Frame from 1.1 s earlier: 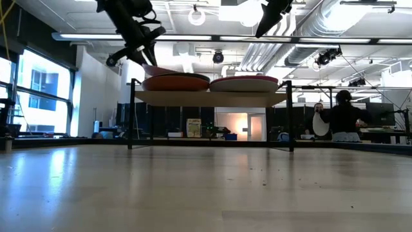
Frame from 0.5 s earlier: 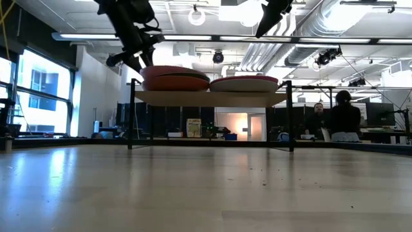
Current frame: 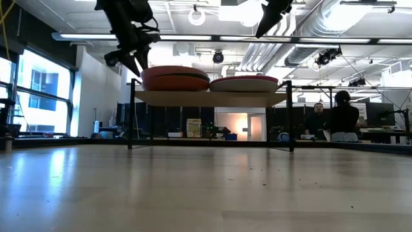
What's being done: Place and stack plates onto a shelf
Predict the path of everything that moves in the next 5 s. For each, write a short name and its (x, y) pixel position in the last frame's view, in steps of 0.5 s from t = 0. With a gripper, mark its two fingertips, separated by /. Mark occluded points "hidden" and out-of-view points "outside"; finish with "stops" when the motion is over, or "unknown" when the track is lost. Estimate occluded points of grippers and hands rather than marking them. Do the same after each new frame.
robot's left gripper: (140, 77)/(147, 74) (130, 58)/(136, 55) (128, 53)/(133, 49) (130, 71)/(134, 66) (128, 87)/(131, 83) (126, 94)/(128, 90) (124, 101)/(125, 98) (121, 108)/(122, 105) (121, 108)/(122, 104) (122, 69)/(120, 64) (110, 34)/(105, 27)
robot's right gripper: (257, 38)/(258, 38) (260, 26)/(260, 28) (271, 23)/(271, 26) (277, 48)/(277, 51) (283, 67)/(282, 71) (289, 79)/(289, 82) (294, 94)/(293, 97) (304, 117)/(304, 119) (303, 111)/(303, 114) (311, 59)/(308, 63) (323, 31)/(319, 36)

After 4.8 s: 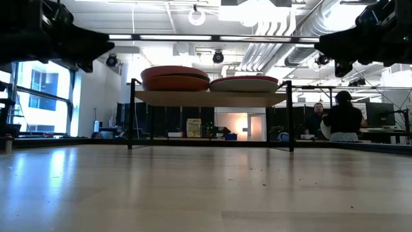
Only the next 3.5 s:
robot's left gripper: (115, 46)/(111, 39) (109, 32)/(103, 24) stops
robot's right gripper: (319, 40)/(315, 45) (325, 29)/(321, 34) (325, 51)/(321, 55) stops

